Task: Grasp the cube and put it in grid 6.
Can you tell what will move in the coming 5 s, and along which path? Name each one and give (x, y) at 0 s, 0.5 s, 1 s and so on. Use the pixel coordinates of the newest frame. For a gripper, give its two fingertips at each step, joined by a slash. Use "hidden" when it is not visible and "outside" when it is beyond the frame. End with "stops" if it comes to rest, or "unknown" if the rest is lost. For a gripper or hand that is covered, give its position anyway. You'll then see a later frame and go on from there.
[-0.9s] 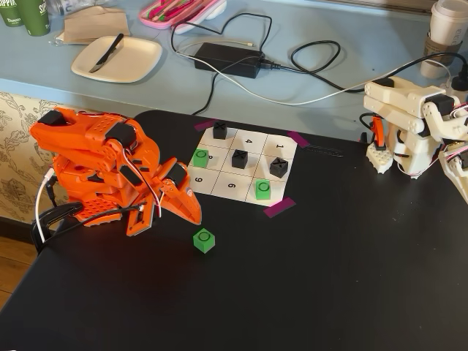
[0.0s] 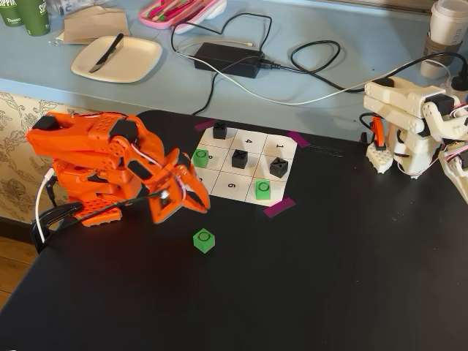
left orange gripper: (208, 208)/(206, 212) (204, 217)/(202, 217) (201, 224)/(199, 222) (197, 226)/(195, 224) (203, 214)/(201, 212) (203, 226)/(200, 224) (209, 231)/(196, 221) (210, 233)/(191, 220) (208, 241)/(187, 225) (211, 250)/(186, 229) (214, 243)/(186, 222)

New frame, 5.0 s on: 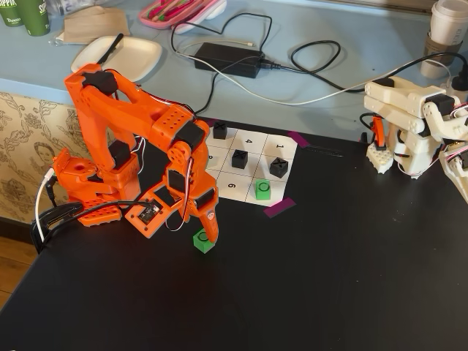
green cube marked O: (204, 241) (204, 241) (197, 238) (204, 216) hidden hidden (223, 176) stops
left orange gripper: (214, 243)/(186, 222) (219, 245)/(192, 225) (204, 245)/(192, 234) (212, 222)/(199, 213) (224, 195)/(208, 189) (235, 171)/(217, 170) (239, 173)/(215, 174) (244, 172)/(209, 175) (200, 202)/(194, 199) (196, 215)/(193, 212) (197, 217)/(195, 217)

